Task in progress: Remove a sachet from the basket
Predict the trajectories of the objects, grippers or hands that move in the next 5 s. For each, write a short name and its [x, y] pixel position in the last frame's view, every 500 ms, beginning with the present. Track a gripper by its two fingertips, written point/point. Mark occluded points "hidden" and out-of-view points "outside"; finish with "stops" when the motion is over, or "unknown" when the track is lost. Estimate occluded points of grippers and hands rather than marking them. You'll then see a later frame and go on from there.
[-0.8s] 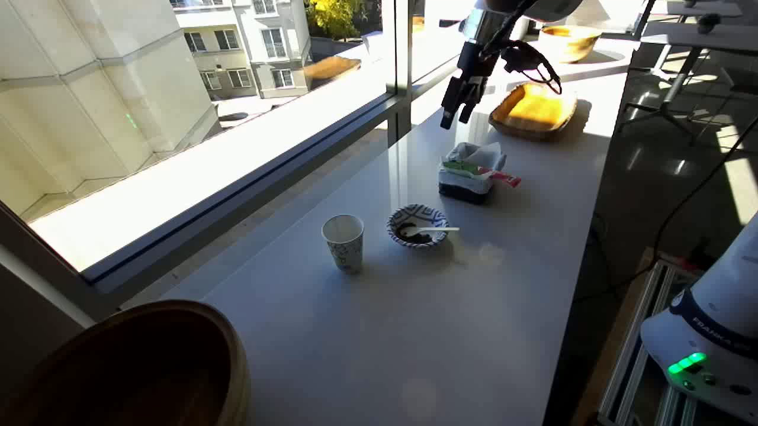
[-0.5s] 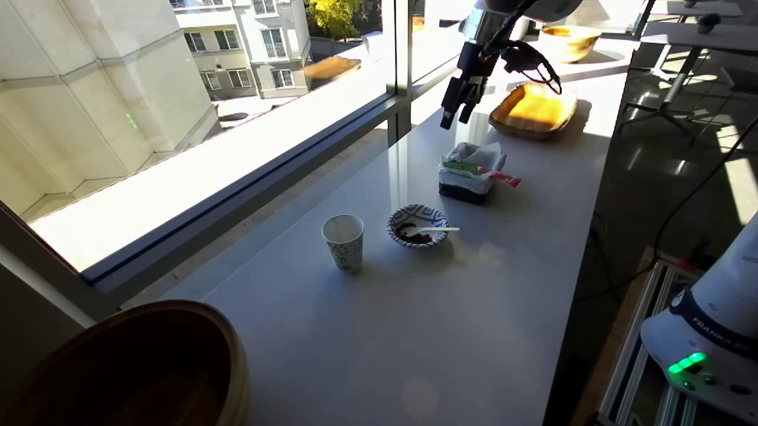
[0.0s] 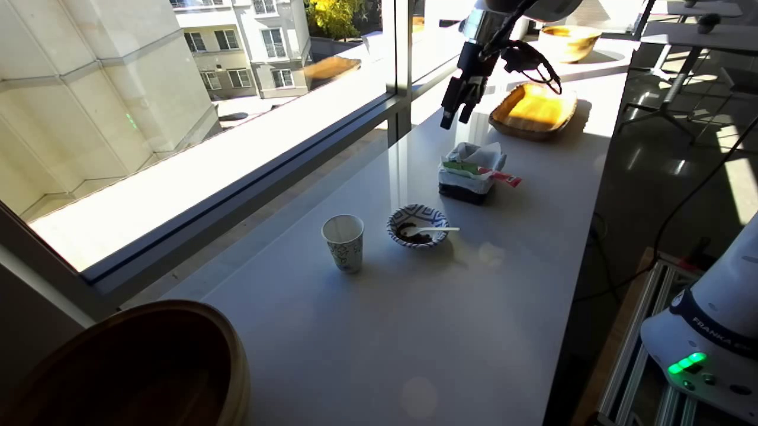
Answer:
white sachet: [456, 154] [456, 154] [456, 154] [456, 154] [456, 154] [456, 154] [456, 154] [455, 155] [440, 146] [421, 135] [402, 123]
gripper: [463, 122]/[446, 128] [463, 122]/[446, 128] [471, 122]/[455, 126] [478, 133]/[464, 137] [477, 141]/[463, 146] [466, 145]/[457, 149] [459, 153]/[453, 156] [454, 157]/[453, 158] [451, 156]/[451, 156] [440, 131]/[440, 131] [405, 110]/[404, 110]

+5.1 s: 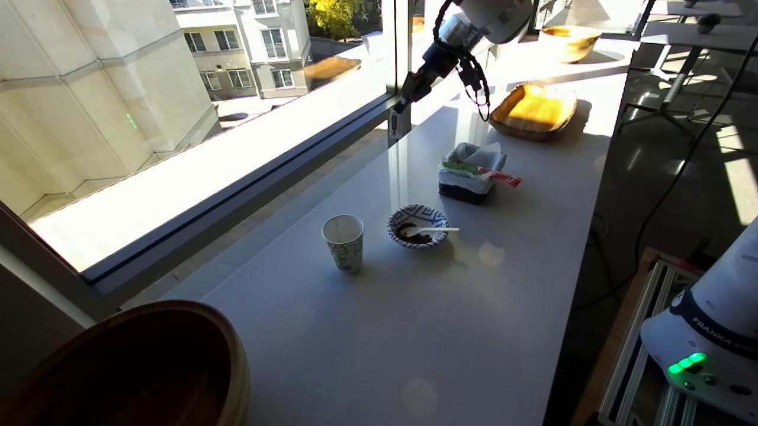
white sachet: [394, 124] [396, 132] [432, 121] [469, 127] [488, 137] [498, 149] [507, 158] [513, 162] [512, 167] stops
gripper: [397, 112]/[397, 112] [399, 122]/[399, 122] [436, 113]/[436, 113] [475, 114]/[475, 114] [502, 128]/[502, 128] [513, 142]/[513, 142] [517, 148]/[513, 144] [523, 158]/[510, 144] [531, 167]/[512, 150] [536, 173]/[511, 163] [541, 170]/[513, 170]

